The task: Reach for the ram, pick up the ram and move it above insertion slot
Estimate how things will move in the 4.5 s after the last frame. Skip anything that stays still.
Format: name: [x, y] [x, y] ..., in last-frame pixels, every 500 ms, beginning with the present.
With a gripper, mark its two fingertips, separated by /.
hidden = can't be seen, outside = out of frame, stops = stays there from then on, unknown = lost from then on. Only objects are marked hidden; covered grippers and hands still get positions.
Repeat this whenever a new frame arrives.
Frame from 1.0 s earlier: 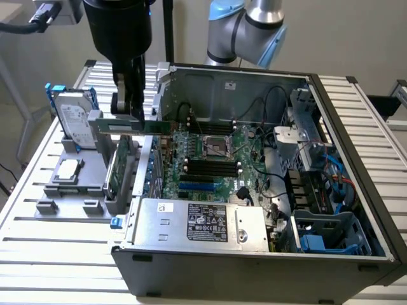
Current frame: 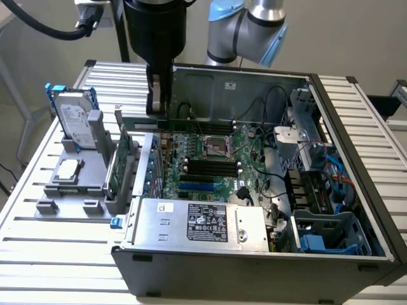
green RAM stick: [159, 126] [171, 126] [183, 125] [196, 125] [206, 123] [210, 117] [212, 112] [214, 108] [215, 105] [215, 102]
black robot gripper: [163, 128]/[163, 125] [176, 128]/[176, 124] [188, 128]/[189, 124] [201, 128]/[201, 124] [211, 126]/[211, 122] [215, 120]/[215, 117] [217, 115]/[217, 112] [218, 111]/[218, 107] [218, 107]/[218, 104] [219, 104]/[219, 101]

